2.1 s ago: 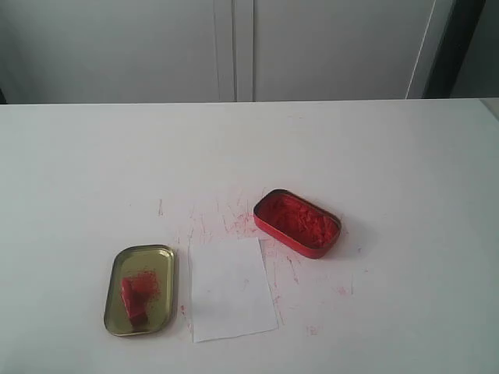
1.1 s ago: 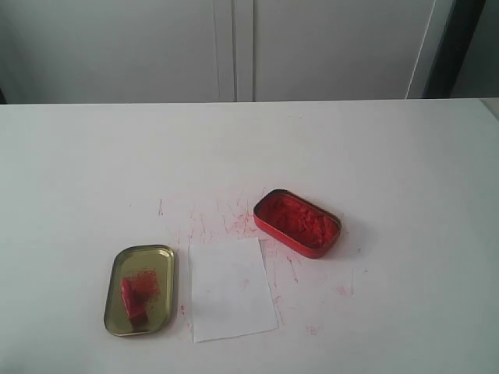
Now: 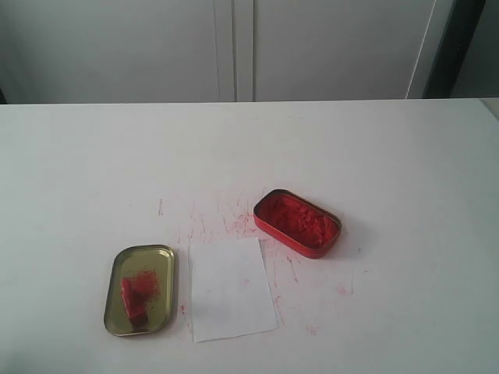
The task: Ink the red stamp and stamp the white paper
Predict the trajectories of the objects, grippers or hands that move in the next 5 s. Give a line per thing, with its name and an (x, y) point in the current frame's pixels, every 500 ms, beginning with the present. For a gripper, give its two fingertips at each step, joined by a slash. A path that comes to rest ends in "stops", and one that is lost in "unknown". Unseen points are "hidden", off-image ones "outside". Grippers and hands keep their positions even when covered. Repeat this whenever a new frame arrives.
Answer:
robot's right gripper: outside outside outside outside outside outside outside (445, 265)/(445, 265) (312, 253)/(312, 253) (228, 266)/(228, 266) (155, 286)/(155, 286)

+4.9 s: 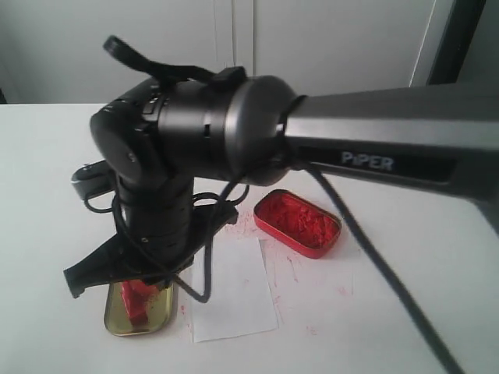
red stamp: (134, 301) (134, 301) (134, 301) (134, 301) (138, 307) (138, 308) (165, 275) (193, 243) (248, 227) (298, 218) (307, 217)
robot's right gripper: (164, 283)/(164, 283) (124, 284)/(124, 284) (109, 293)/(137, 276) (121, 309)/(147, 291) (129, 305)/(142, 297) (132, 304)/(141, 298) (127, 278)/(138, 272) (181, 243)/(191, 238) (234, 209)/(242, 205) (304, 214)/(312, 210) (302, 218)/(309, 214)

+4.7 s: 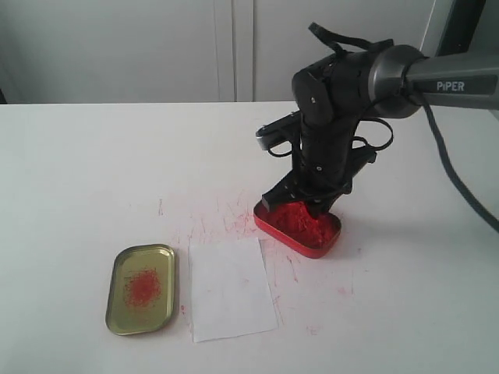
red stamp: (314, 215) (302, 218) (295, 220) (294, 220) (294, 220) (296, 207) (296, 213) (296, 218) (292, 218) (290, 217) (288, 211)
red ink tin: (297, 223) (297, 223) (297, 223) (297, 223) (297, 223) (299, 212) (298, 218) (300, 226) (295, 226) stops
robot's right gripper: (310, 215)/(318, 211) (292, 217)/(300, 214) (291, 224)/(298, 221) (294, 233)/(301, 230) (291, 226)/(298, 223) (292, 210)/(300, 207) (289, 213)/(297, 212) (290, 221)/(298, 220) (286, 222)/(294, 221) (286, 219)/(293, 219) (284, 210)/(291, 211)

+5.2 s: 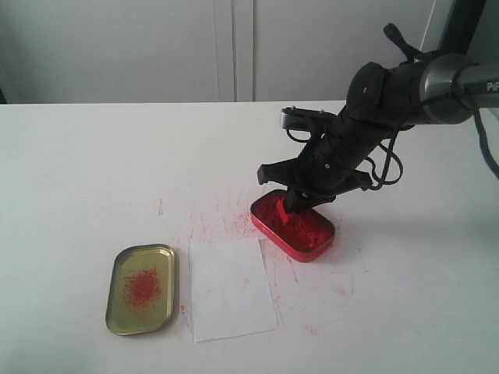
red stamp: (287, 208) (281, 193) (242, 218) (229, 239) (224, 262) (225, 271) stops
robot's right gripper: (283, 209)/(291, 209) (277, 190)/(284, 190) (237, 219)/(246, 217) (218, 239)/(227, 234) (219, 258)/(228, 254) (219, 266)/(228, 263) (221, 265)/(230, 261) (220, 268)/(229, 264) (221, 270)/(230, 266) (227, 281)/(235, 276) (224, 274)/(232, 270)

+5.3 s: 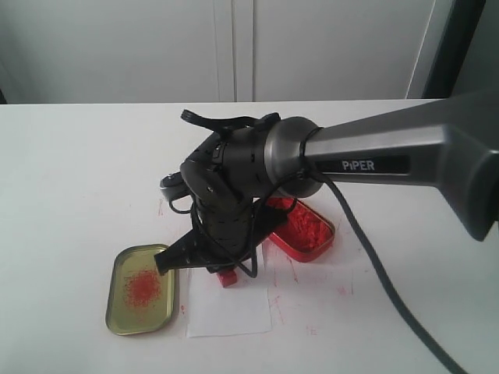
red stamp: (226, 273) (236, 266) (242, 261) (232, 262) (220, 256) (205, 230) (190, 203) (183, 198) (181, 208) (183, 206) (184, 213)
white paper sheet: (228, 288) (237, 279) (244, 274) (234, 279) (226, 286) stops
robot's right gripper: (225, 271)/(233, 268) (228, 264)/(236, 261) (239, 252)/(247, 249) (227, 255)/(235, 253) (217, 255)/(226, 253) (201, 236)/(210, 235) (187, 192)/(195, 194) (169, 197)/(176, 201) (175, 205)/(181, 210) (177, 201)/(184, 208) (173, 198)/(187, 211)

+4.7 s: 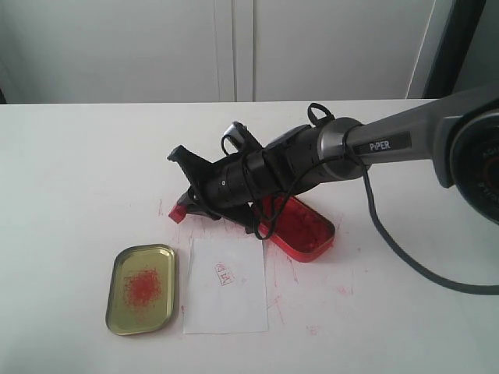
red stamp: (182, 211) (186, 214) (192, 213) (202, 216) stops
robot's right gripper: (176, 201)/(184, 208) (171, 196)/(188, 213) (184, 199)/(201, 217) (180, 179)/(198, 198) (182, 198)/(185, 199) (194, 217)/(194, 217) (253, 231)/(253, 231) (349, 220)/(349, 220) (459, 227)/(459, 227) outside outside

